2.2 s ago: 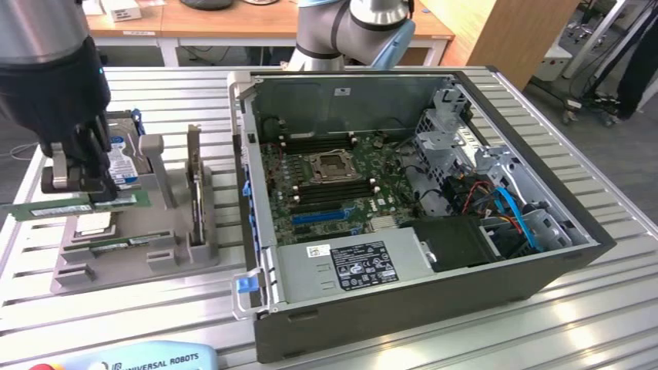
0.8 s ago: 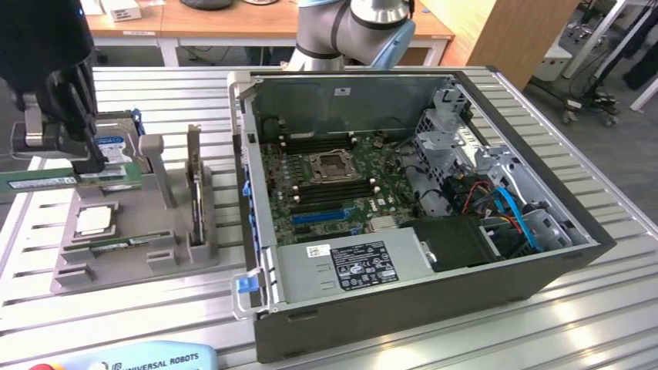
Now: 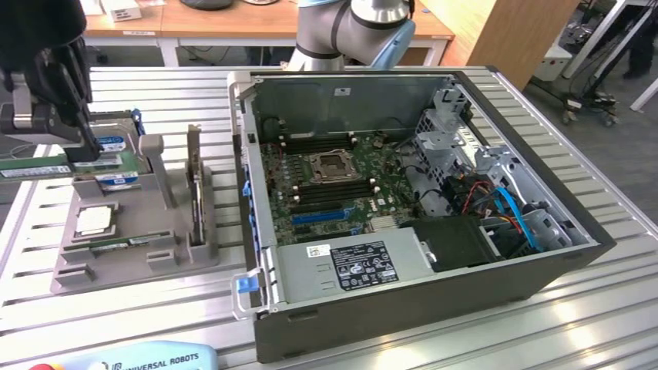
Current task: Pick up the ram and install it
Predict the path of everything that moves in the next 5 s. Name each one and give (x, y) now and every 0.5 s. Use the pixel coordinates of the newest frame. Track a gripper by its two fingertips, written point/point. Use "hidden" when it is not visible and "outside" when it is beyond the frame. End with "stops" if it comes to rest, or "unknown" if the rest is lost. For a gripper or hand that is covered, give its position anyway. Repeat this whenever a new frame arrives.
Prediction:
green RAM stick: (56, 166) (53, 162) (51, 158) (52, 157) (56, 156) (65, 156) (74, 155) (84, 155) (95, 154) (106, 154) (119, 153)
black robot gripper: (82, 160)/(83, 156) (80, 156)/(81, 152) (78, 152)/(80, 148) (80, 151)/(81, 146) (83, 150)/(84, 146) (92, 150)/(93, 145) (101, 149)/(102, 145) (112, 149)/(113, 145) (123, 148)/(124, 143) (135, 147)/(136, 142) (147, 146)/(149, 142)

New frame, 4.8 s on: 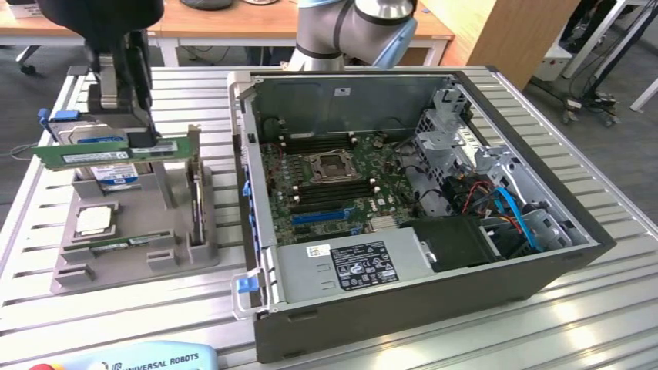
green RAM stick: (113, 153) (127, 152) (140, 151) (153, 150) (163, 149) (173, 149) (180, 148) (191, 147) (202, 147) (214, 146) (225, 145)
black robot gripper: (142, 146)/(143, 142) (156, 145)/(157, 141) (169, 145)/(170, 140) (182, 144)/(183, 140) (192, 143)/(193, 139) (200, 143)/(202, 138) (208, 142)/(209, 138) (219, 141)/(220, 137) (231, 141)/(232, 136) (243, 140)/(244, 136) (253, 139)/(253, 135)

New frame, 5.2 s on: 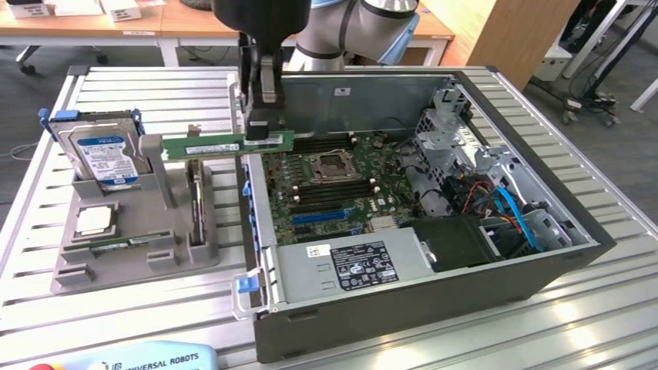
green RAM stick: (229, 145) (241, 144) (254, 143) (269, 143) (288, 142) (306, 140) (319, 139) (329, 139) (336, 138) (344, 138) (351, 138)
black robot gripper: (257, 139)/(257, 135) (269, 138)/(269, 134) (282, 138)/(282, 134) (296, 137)/(296, 133) (315, 136)/(315, 132) (333, 135)/(333, 131) (346, 134)/(346, 130) (357, 134)/(357, 129) (364, 133)/(364, 129) (371, 133)/(371, 129) (378, 133)/(378, 129)

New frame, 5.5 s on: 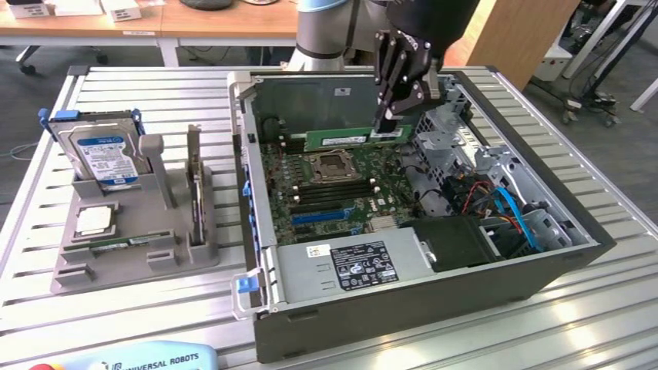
green RAM stick: (359, 138) (364, 137) (369, 137) (370, 135) (368, 133) (367, 131) (364, 128) (361, 124) (358, 121) (356, 118) (354, 116)
black robot gripper: (385, 133)/(385, 128) (390, 132)/(389, 128) (395, 132)/(394, 128) (396, 130)/(395, 126) (394, 128)/(393, 124) (392, 126)/(391, 122) (389, 123)/(388, 119) (385, 119)/(384, 115) (382, 115)/(381, 112) (379, 113)/(378, 110) (377, 111)/(376, 107)

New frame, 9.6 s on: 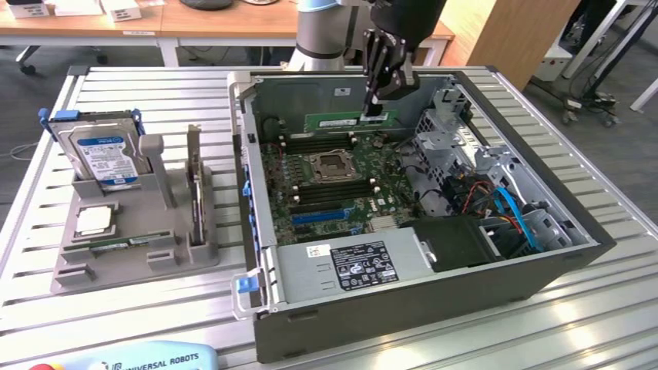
green RAM stick: (351, 121) (352, 122) (353, 123) (353, 123) (354, 124) (354, 125) (354, 126) (354, 126) (353, 130) (351, 135) (350, 139)
black robot gripper: (372, 116)/(372, 113) (373, 117)/(373, 114) (375, 117)/(374, 114) (376, 118)/(375, 115) (376, 119)/(375, 116) (376, 120)/(375, 117) (376, 120)/(375, 117) (375, 121)/(375, 118) (374, 126)/(374, 123) (373, 130)/(373, 127) (371, 134)/(371, 131)

